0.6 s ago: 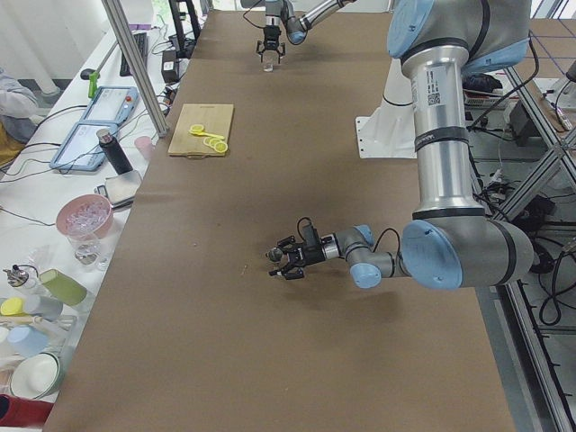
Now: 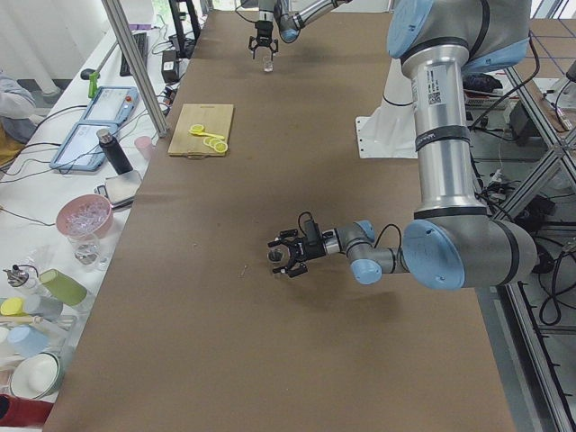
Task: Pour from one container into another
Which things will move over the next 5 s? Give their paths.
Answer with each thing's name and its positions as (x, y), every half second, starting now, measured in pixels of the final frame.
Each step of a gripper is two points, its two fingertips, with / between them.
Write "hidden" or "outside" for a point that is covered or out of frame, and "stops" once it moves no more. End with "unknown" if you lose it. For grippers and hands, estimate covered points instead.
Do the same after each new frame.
robot's left gripper: (272, 271)/(268, 247) (274, 268)/(270, 244) (278, 261)/(274, 236) (273, 241)/(270, 219) (243, 207)/(246, 188) (210, 213)/(217, 192) (191, 264)/(207, 241) (212, 313)/(219, 282) (249, 318)/(247, 286) (262, 318)/(258, 285) (269, 338)/(270, 305)
robot's right gripper: (272, 63)/(256, 61) (254, 58)/(238, 53) (235, 44)/(221, 36) (233, 34)/(223, 24) (247, 19)/(240, 9) (264, 11)/(261, 2) (278, 13)/(278, 6) (276, 14)/(277, 7) (272, 17)/(272, 9) stops

